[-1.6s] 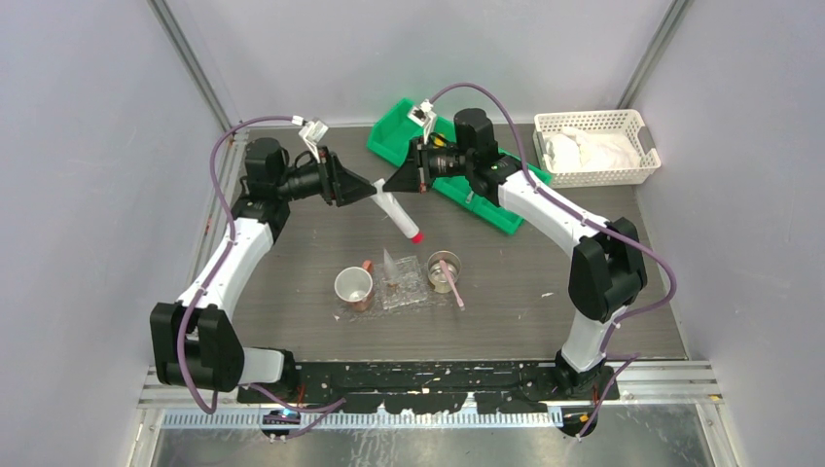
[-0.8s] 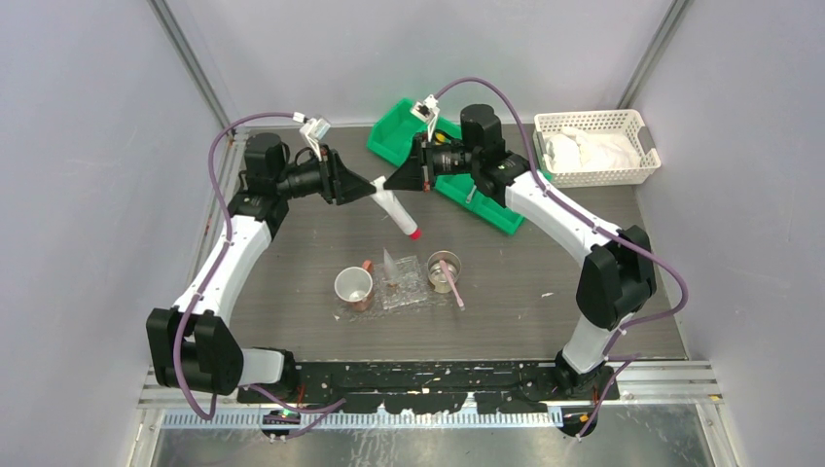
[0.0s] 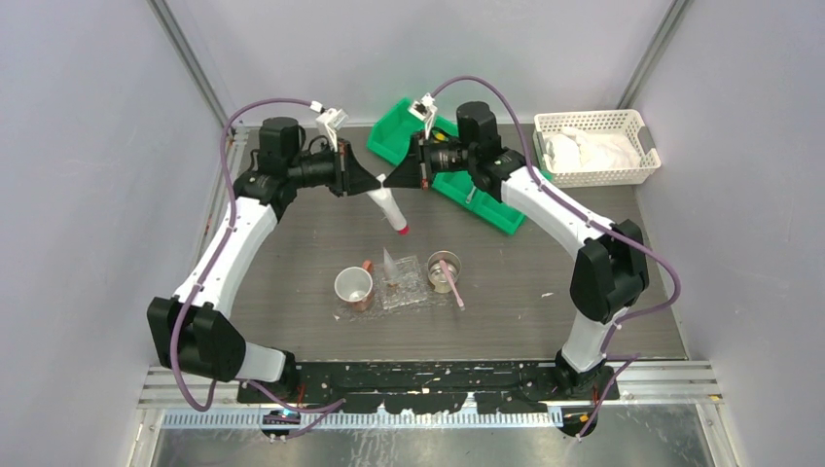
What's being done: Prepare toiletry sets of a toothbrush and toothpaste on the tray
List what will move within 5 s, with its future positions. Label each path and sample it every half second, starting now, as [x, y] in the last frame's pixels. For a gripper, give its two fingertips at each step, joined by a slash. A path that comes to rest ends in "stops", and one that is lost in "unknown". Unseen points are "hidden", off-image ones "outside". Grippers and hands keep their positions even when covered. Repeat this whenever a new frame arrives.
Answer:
white toothpaste tube with red cap: [391, 205] [392, 204] [408, 224] [412, 247] [412, 244] [412, 244] [409, 247] [408, 255] [409, 259] stops
robot's left gripper: [381, 183]/[382, 183] [382, 176]/[382, 176] [424, 205]/[425, 205] [418, 229]/[419, 230] [418, 226]/[419, 226] [418, 226]/[419, 227] [412, 225]/[413, 226] [410, 238]/[411, 238] [412, 242]/[413, 243] [404, 238]/[412, 244] [386, 211]/[401, 219]
robot's right gripper: [383, 184]/[383, 184] [393, 165]/[410, 160] [468, 160]/[495, 162] [470, 184]/[497, 186] [465, 189]/[491, 191] [461, 191]/[487, 193] [458, 192]/[484, 194] [455, 194]/[481, 196] [453, 194]/[479, 196] [450, 197]/[476, 200] [462, 165]/[488, 169]

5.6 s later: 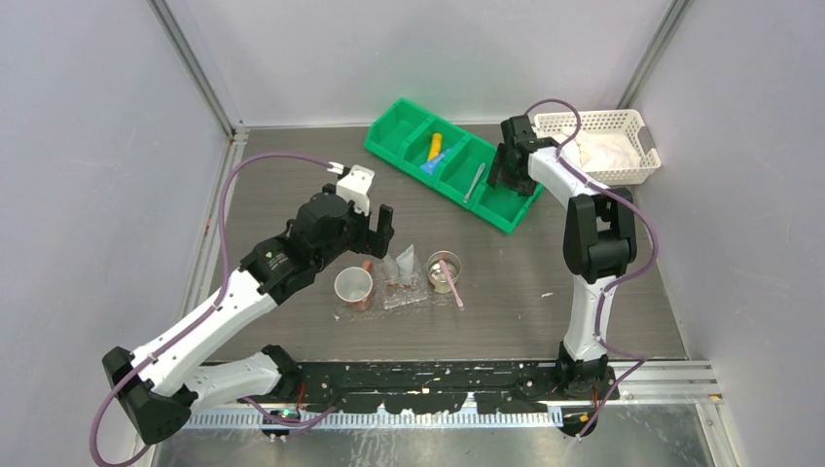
yellow toothpaste tube: [434, 147] [433, 147] [430, 155] [424, 173] [425, 186] stops
blue toothpaste tube: [436, 161] [435, 161] [434, 167] [436, 181] [439, 194] stops
green divided bin: [456, 165] [454, 165] [453, 170] [453, 181] [456, 192] stops
pale grey toothbrush: [474, 182] [473, 182] [476, 184] [481, 192] [484, 203] stops
robot's right gripper: [494, 187]/[518, 194] [494, 166]/[518, 175] [483, 176]/[502, 183] [491, 182]/[500, 184] [496, 194]/[506, 195] [497, 181]/[520, 183] [417, 162]/[435, 156] [428, 188]/[443, 183] [419, 197]/[435, 191] [421, 195]/[434, 191] [426, 193]/[431, 191]

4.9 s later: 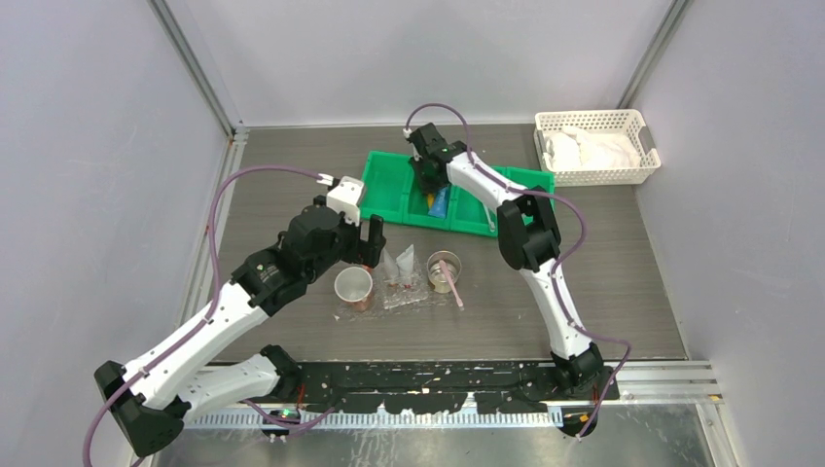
yellow toothpaste tube: [429, 192] [425, 171] [436, 156] [436, 150] [410, 158] [402, 166] hidden [391, 165] [381, 201] [376, 257] [386, 280]
robot's left gripper: [349, 225]/[384, 238] [344, 226]/[379, 238] [346, 211]/[381, 225] [376, 183]/[406, 205] [384, 182]/[413, 205] [387, 181]/[405, 195] [395, 182]/[398, 183] [387, 168]/[389, 169] [359, 178]/[361, 179] [370, 246]/[372, 247] [383, 273]/[385, 274]
robot's right gripper: [426, 193]/[431, 191] [423, 174]/[428, 173] [442, 131]/[446, 135] [437, 151]/[438, 156] [411, 154]/[412, 160] [400, 166]/[402, 172] [404, 166]/[405, 175] [398, 156]/[413, 185] [461, 165]/[497, 178] [467, 187]/[505, 197] [467, 203]/[504, 212]

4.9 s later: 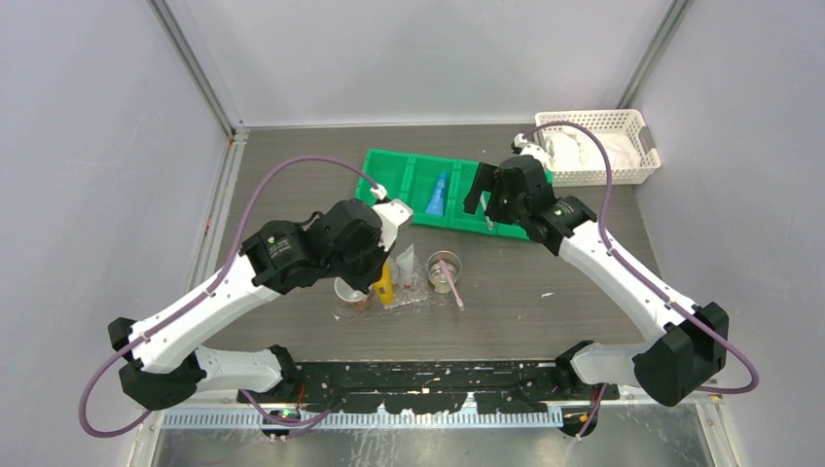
yellow toothpaste tube: [384, 281] [400, 270] [395, 275] [391, 280] stops
blue toothpaste tube: [437, 196] [437, 196] [437, 196] [437, 196] [437, 196] [437, 196] [437, 196] [446, 197] [460, 199] stops
green divided bin: [454, 195] [454, 195] [454, 195] [454, 195] [454, 195] [454, 195] [454, 195] [464, 195] [478, 196] stops
robot's left gripper: [379, 274]/[380, 275] [394, 265]/[395, 266] [391, 269]/[393, 270] [388, 274]/[389, 275] [389, 275]/[393, 278] [384, 269]/[388, 273] [370, 260]/[376, 265] [361, 262]/[368, 268] stops
robot's right gripper: [467, 201]/[504, 210] [470, 210]/[506, 220] [471, 214]/[506, 224] [469, 216]/[503, 226] [470, 215]/[503, 225] [447, 176]/[480, 186] [414, 177]/[443, 180] [427, 195]/[457, 195] [443, 196]/[471, 193] [445, 198]/[467, 196] [441, 202]/[459, 200]

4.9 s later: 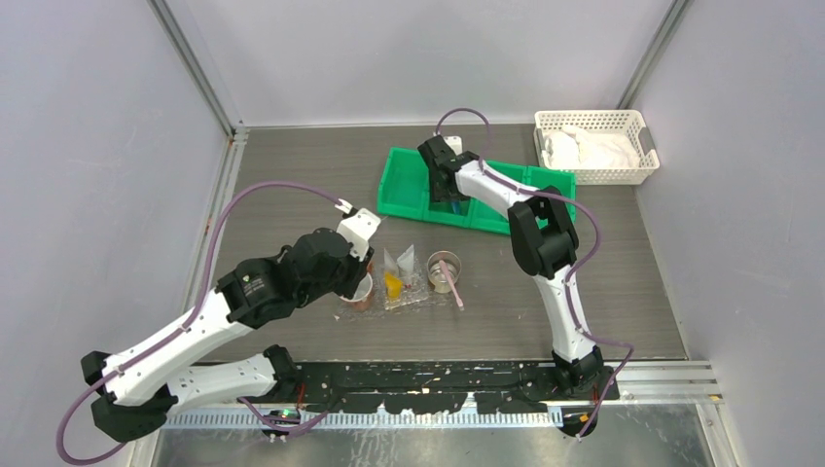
blue toothpaste tube: [456, 197] [451, 197] [449, 152] [433, 149] [427, 148] [416, 166] [413, 174] [409, 182] [389, 182] [377, 171] [393, 211]
robot's left gripper: [358, 264]/[367, 270] [359, 265]/[367, 271] [363, 257]/[373, 263] [387, 209]/[411, 235] [381, 197]/[403, 222] [404, 194]/[422, 219] [410, 200]/[412, 202] [409, 200]/[410, 201] [372, 185]/[373, 187] [368, 160]/[369, 161] [390, 201]/[391, 202]
robot's right gripper: [441, 201]/[460, 200] [446, 202]/[450, 202] [442, 164]/[445, 165] [432, 152]/[434, 155] [422, 153]/[422, 157] [411, 176]/[412, 180] [405, 188]/[406, 192] [405, 189]/[407, 193] [393, 188]/[398, 200] [420, 176]/[430, 190] [477, 179]/[501, 186]

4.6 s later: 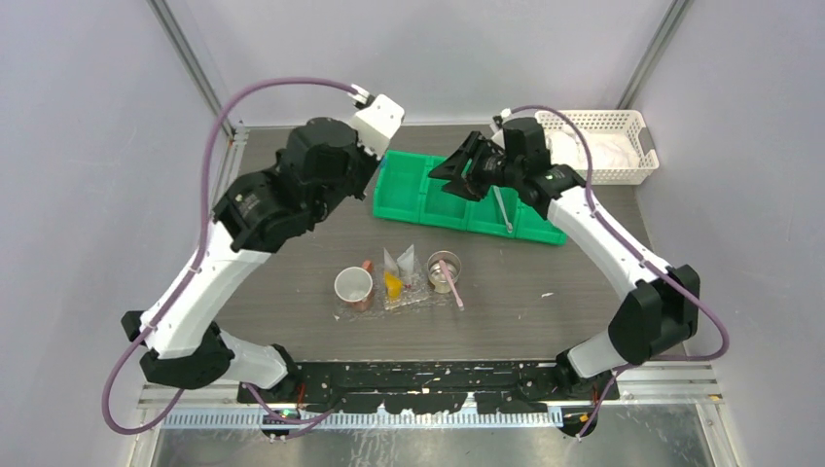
blue toothpaste tube: [375, 168] [398, 223] [418, 270] [415, 265] [415, 264] [413, 269] [412, 273] [414, 277] stops
robot's left gripper: [367, 156]/[369, 157] [394, 214]/[395, 215] [415, 257]/[416, 258] [412, 255]/[413, 255] [414, 256]/[415, 257] [412, 264]/[412, 264] [412, 270]/[413, 271] [409, 273]/[411, 275] [402, 258]/[410, 265] [356, 240]/[372, 249] [354, 247]/[370, 256]
robot's right gripper: [430, 175]/[442, 188] [483, 184]/[507, 191] [488, 205]/[512, 214] [487, 210]/[510, 218] [487, 212]/[510, 220] [486, 213]/[508, 222] [485, 212]/[507, 221] [483, 216]/[505, 225] [481, 213]/[504, 223] [483, 184]/[502, 187] [496, 208]/[508, 208]

